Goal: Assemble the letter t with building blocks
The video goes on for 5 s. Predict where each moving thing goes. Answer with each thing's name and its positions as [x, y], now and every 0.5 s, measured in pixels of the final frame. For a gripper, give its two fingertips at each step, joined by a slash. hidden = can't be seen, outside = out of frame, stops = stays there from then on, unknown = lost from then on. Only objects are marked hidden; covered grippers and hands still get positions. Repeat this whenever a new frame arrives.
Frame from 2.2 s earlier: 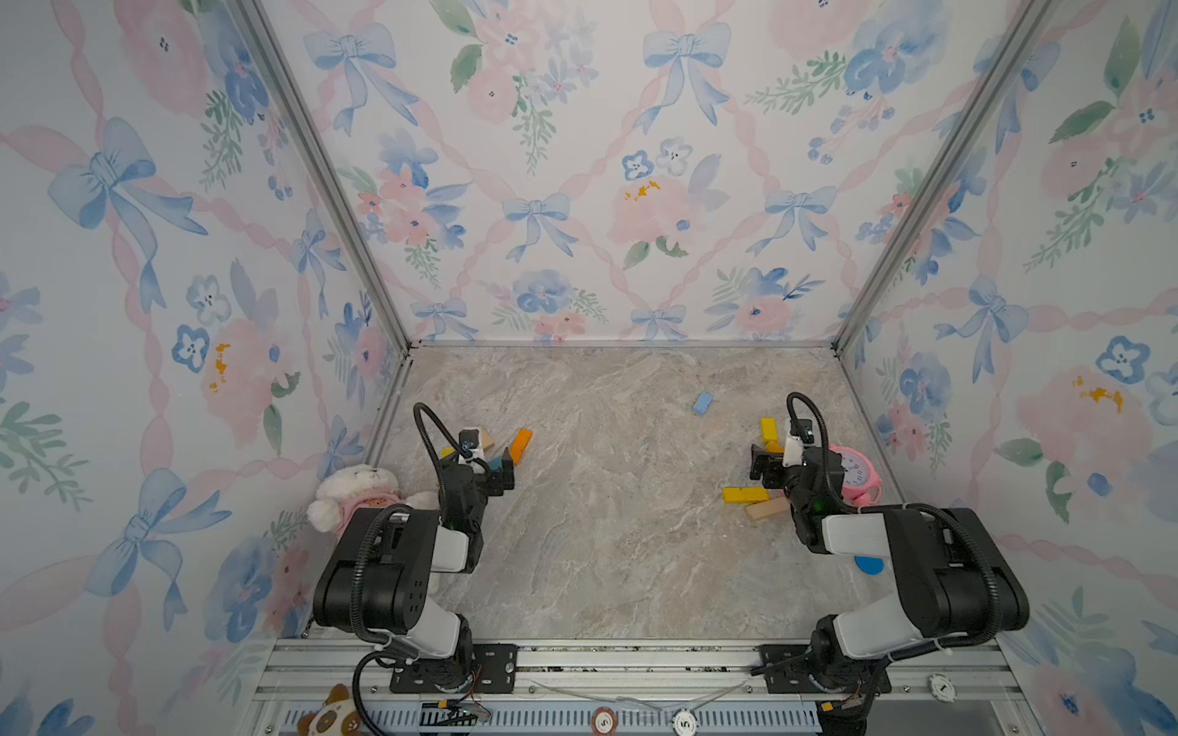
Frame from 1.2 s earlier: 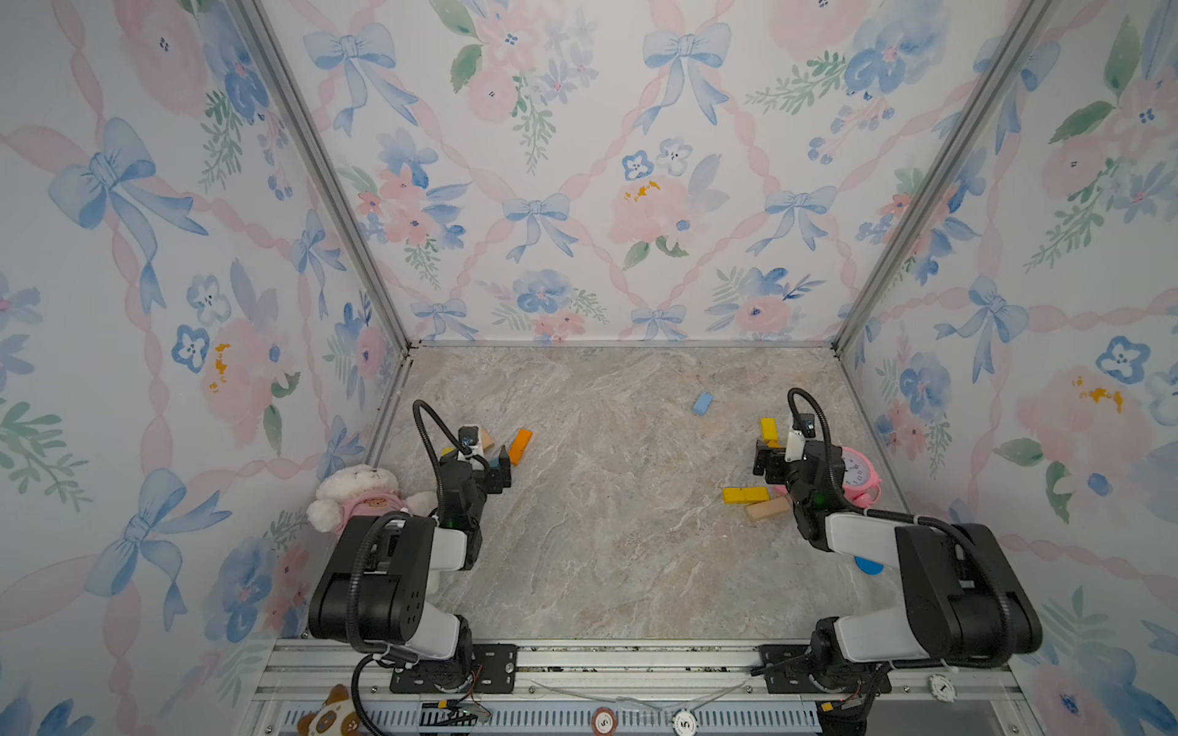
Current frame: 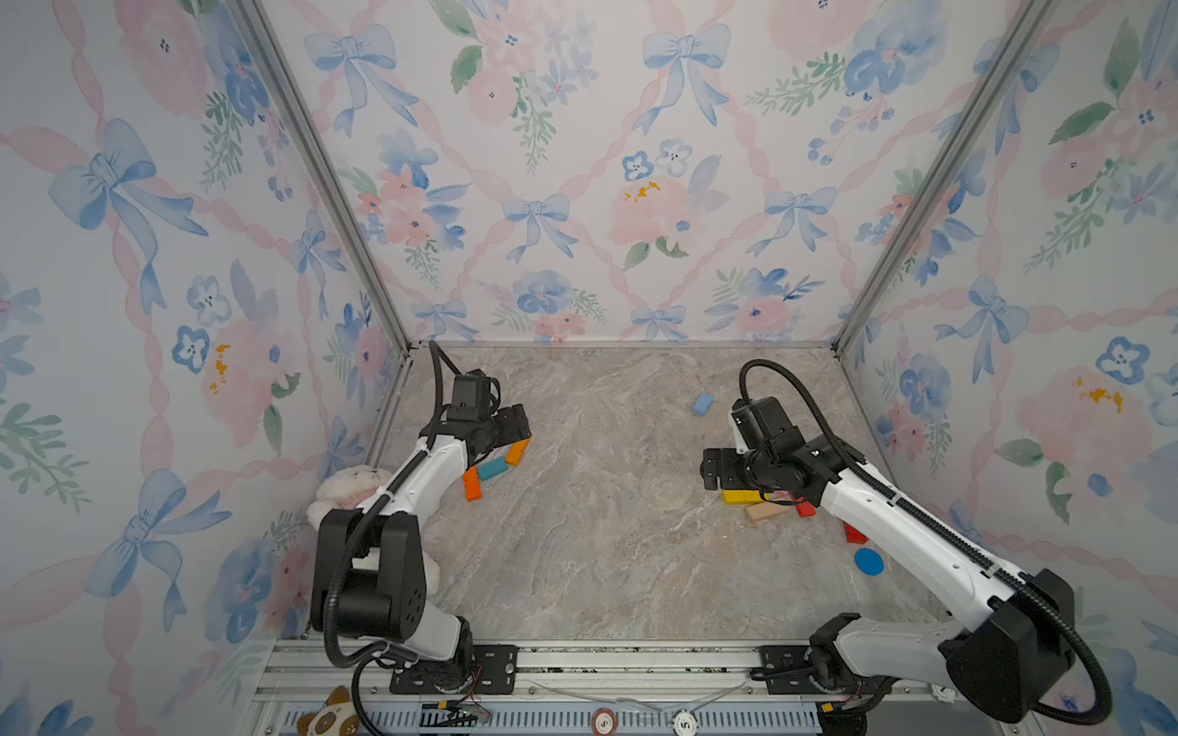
light orange block: [519, 445] [519, 446] [519, 448] [536, 444] [576, 432] stops
robot's left gripper: [490, 432]/[527, 421] [515, 430]/[542, 430] [512, 440]/[533, 442] [527, 445]/[539, 446] [575, 422]/[587, 421] [567, 425]/[579, 424] [559, 425]/[582, 424] [541, 373]/[585, 367] [522, 406]/[570, 406] [516, 411]/[565, 415] [514, 410]/[563, 415]
robot's right gripper: [700, 470]/[746, 470] [683, 464]/[726, 463] [676, 461]/[719, 460] [679, 459]/[722, 458] [687, 472]/[731, 472] [689, 471]/[733, 471] [690, 475]/[734, 475] [741, 468]/[787, 483] [738, 476]/[764, 496] [714, 478]/[733, 498] [722, 480]/[739, 498]

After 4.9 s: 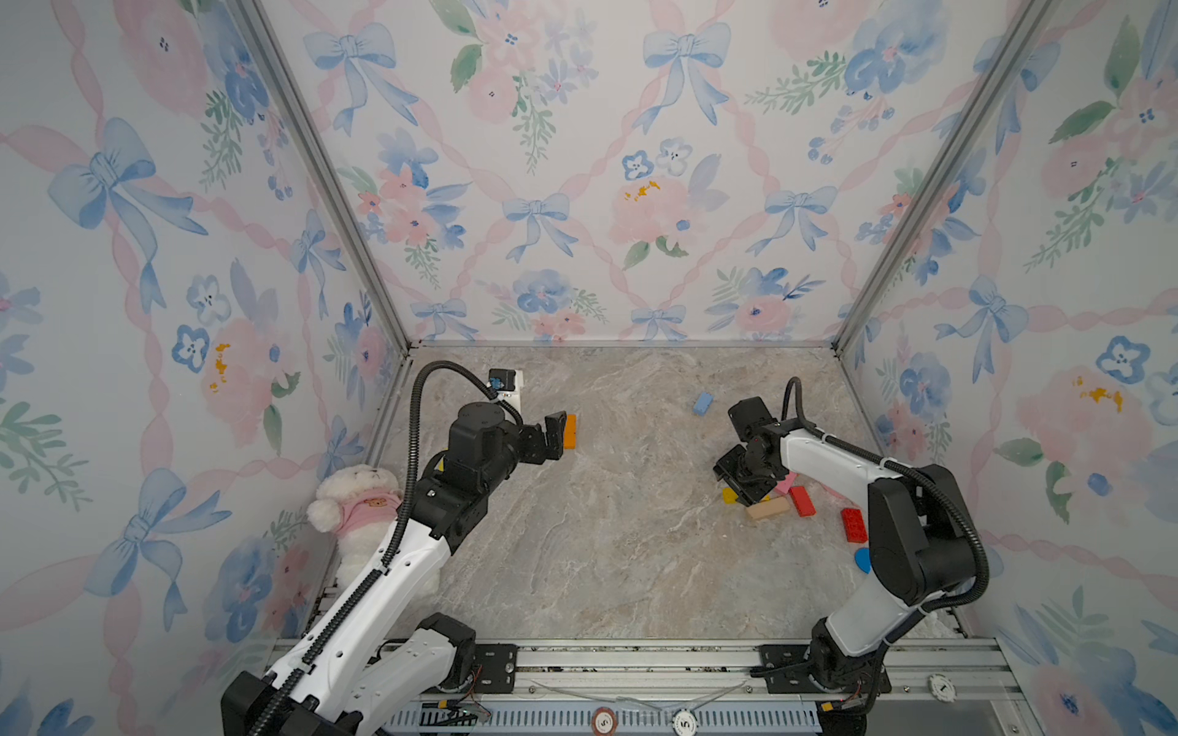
golden yellow block: [745, 495] [746, 495] [748, 495] [750, 498] [726, 485] [671, 457] hidden hidden hidden hidden hidden
robot's left gripper: [515, 411]/[564, 415] [512, 409]/[562, 414] [510, 411]/[559, 415] [502, 411]/[551, 414] [501, 411]/[551, 414] [471, 418]/[520, 413] [444, 435]/[492, 420] [421, 468]/[460, 439] stops
robot's right gripper: [720, 480]/[737, 499] [726, 483]/[741, 500] [731, 494]/[748, 514] [738, 496]/[755, 515] [743, 501]/[753, 511] [690, 454]/[704, 454] [632, 465]/[637, 453] [570, 454]/[570, 440] [551, 457]/[550, 444] stops

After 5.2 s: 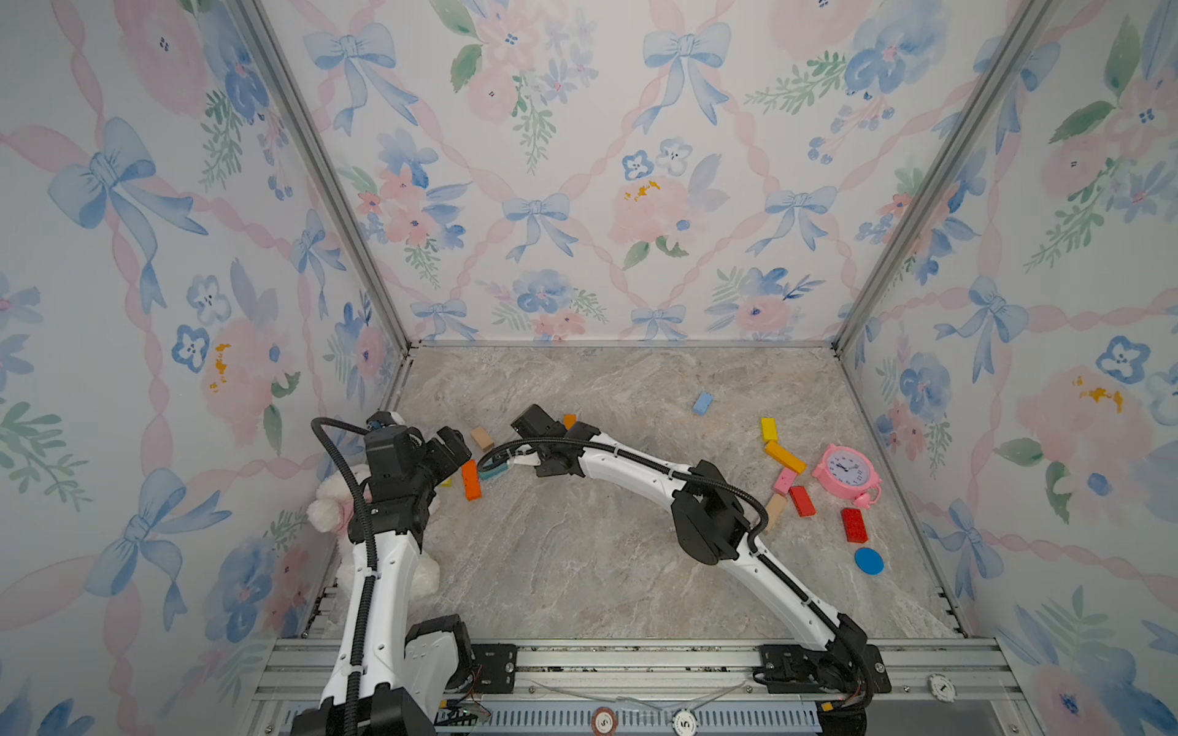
robot's left gripper: [420, 464]/[459, 435] [421, 464]/[460, 435] [422, 464]/[461, 436] [432, 465]/[468, 437] [459, 458]/[496, 434] [461, 481]/[492, 468] [459, 494]/[483, 487] [459, 484]/[481, 479] [466, 483]/[480, 481] [567, 385]/[580, 392] [608, 429]/[613, 441]
robot's right gripper: [543, 452]/[542, 440] [547, 451]/[546, 434] [546, 450]/[547, 430] [565, 429]/[581, 397] [672, 401]/[711, 390] [676, 439]/[716, 430] [674, 437]/[713, 428] [673, 441]/[713, 432] [677, 442]/[718, 432] [703, 445]/[747, 438] [718, 448]/[762, 442]

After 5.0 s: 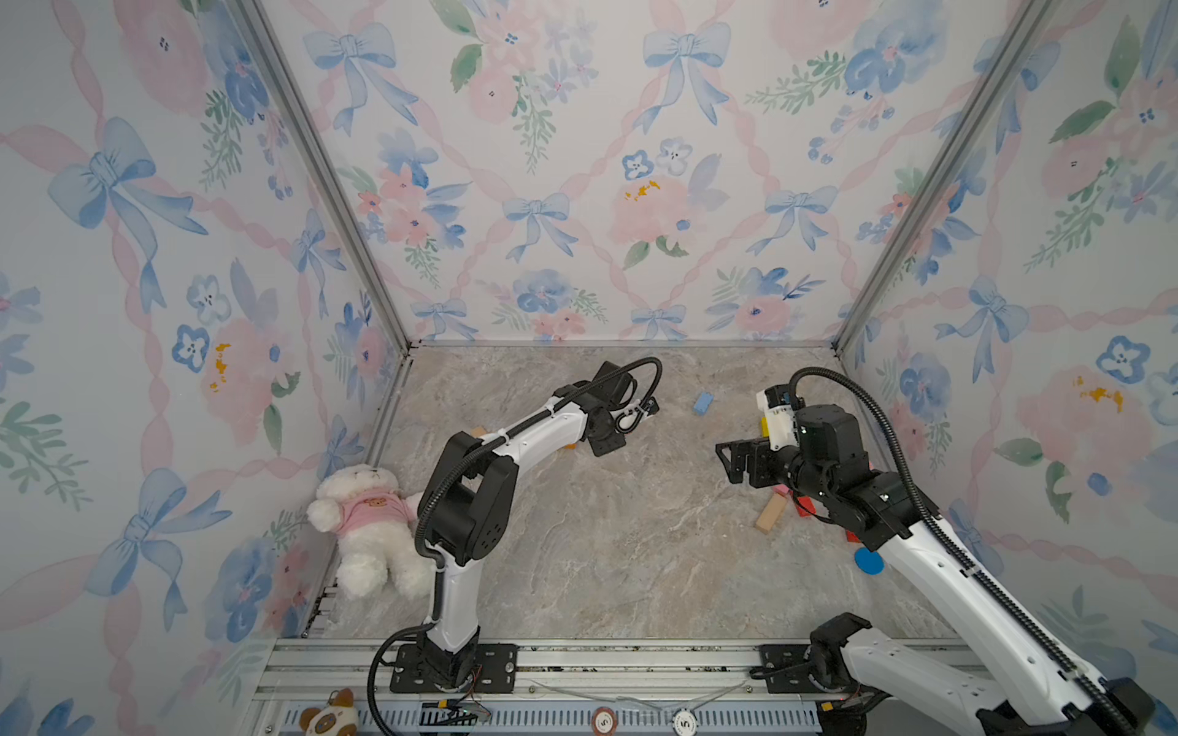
robot's left gripper: [608, 429]/[613, 441] [605, 430]/[607, 442] [597, 428]/[599, 440] [595, 428]/[597, 440] [595, 431]/[598, 442] [592, 429]/[595, 446] [585, 408]/[591, 427] [466, 355]/[508, 359] [432, 423]/[483, 409] [428, 437]/[479, 420] [424, 437]/[475, 420]
robot's right gripper: [718, 448]/[762, 441] [716, 452]/[760, 446] [711, 455]/[755, 448] [709, 456]/[754, 449] [707, 457]/[751, 450] [703, 458]/[746, 451] [711, 434]/[750, 442] [674, 418]/[685, 425] [625, 421]/[627, 422] [618, 429]/[620, 430] [611, 430]/[613, 431]

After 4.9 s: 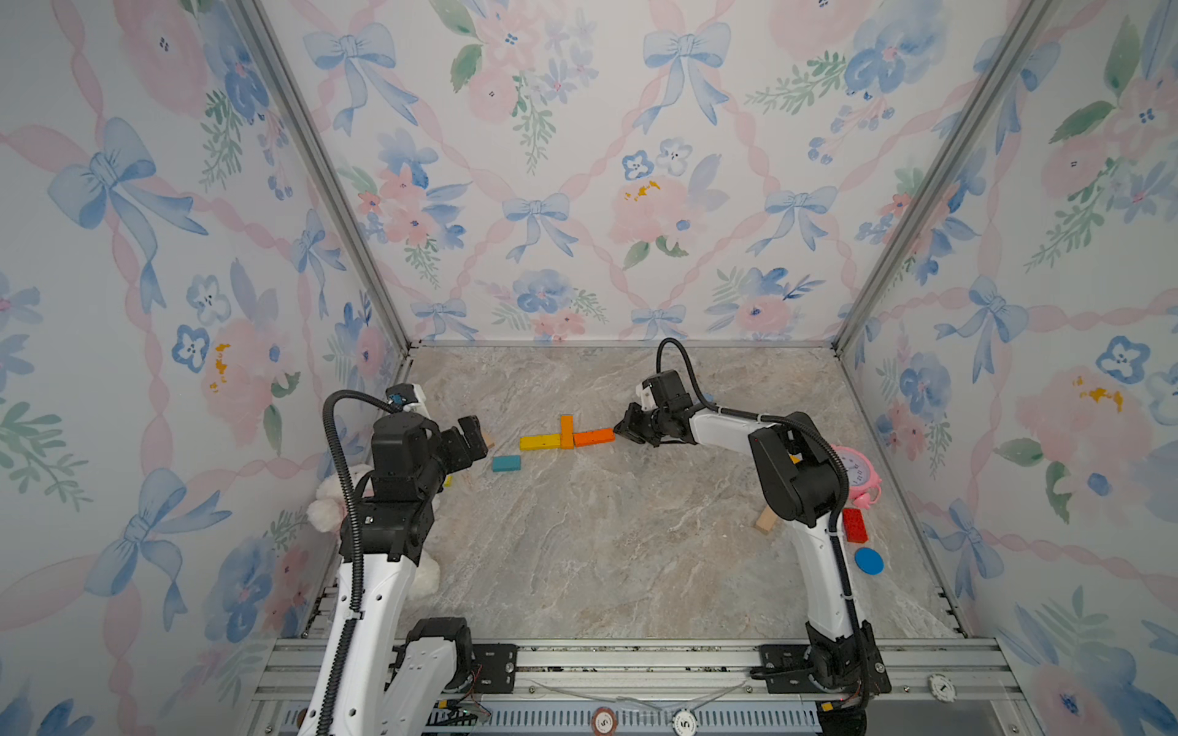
lemon yellow block: [445, 466] hidden hidden hidden [445, 466] [445, 466] [444, 467] [447, 461] [487, 439] [552, 485] [558, 500]
robot's left gripper: [425, 437]/[476, 420] [424, 441]/[474, 423] [423, 442]/[473, 423] [426, 446]/[476, 427] [434, 466]/[477, 446] [429, 464]/[460, 457] [430, 468]/[451, 462] [439, 462]/[451, 458] [489, 421]/[502, 420] [551, 482]/[564, 482] [555, 495]/[568, 495]
robot's right gripper: [612, 430]/[614, 431] [610, 435]/[612, 436] [609, 440]/[611, 441] [616, 444]/[620, 448] [671, 407]/[708, 407] [706, 437]/[745, 439] [704, 434]/[741, 436] [708, 432]/[745, 434] [717, 435]/[757, 438] stops

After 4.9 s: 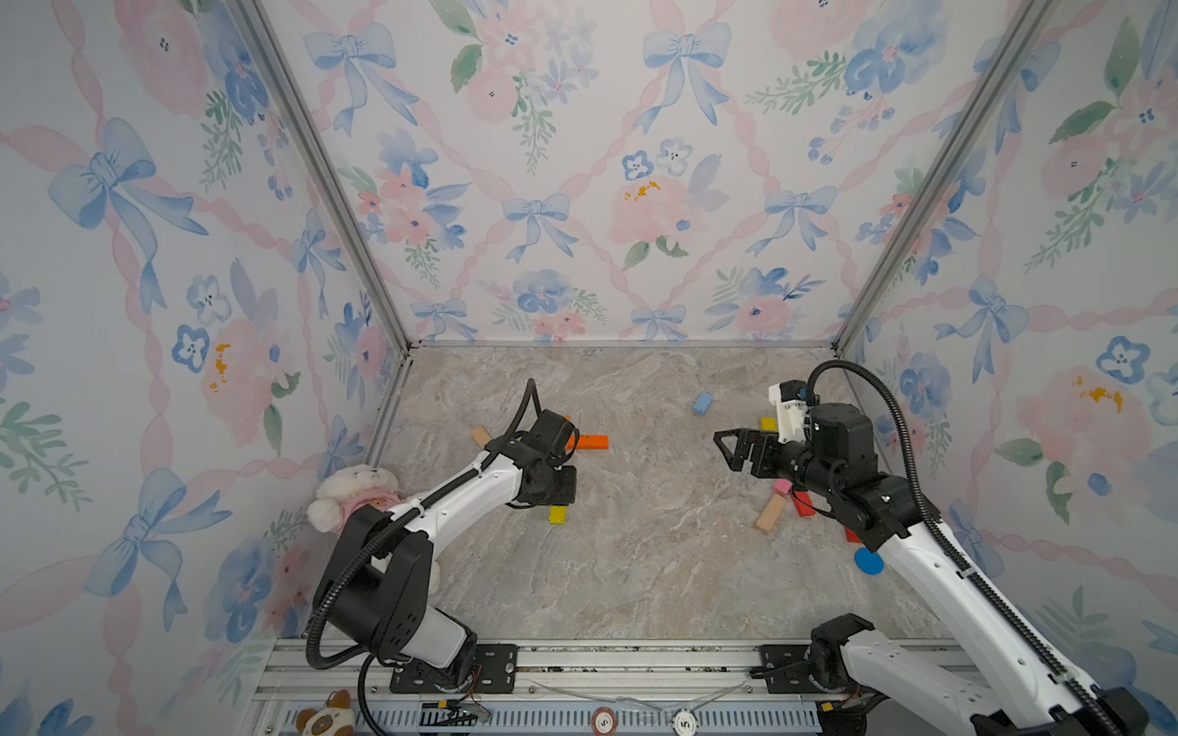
lemon yellow block: [558, 502] [561, 493] [565, 486] [565, 482] [558, 482] [558, 475] stops
robot's left gripper: [555, 495]/[568, 495] [558, 486]/[571, 487] [561, 481]/[574, 481] [561, 477]/[574, 477] [553, 477]/[565, 477] [554, 470]/[567, 471] stops

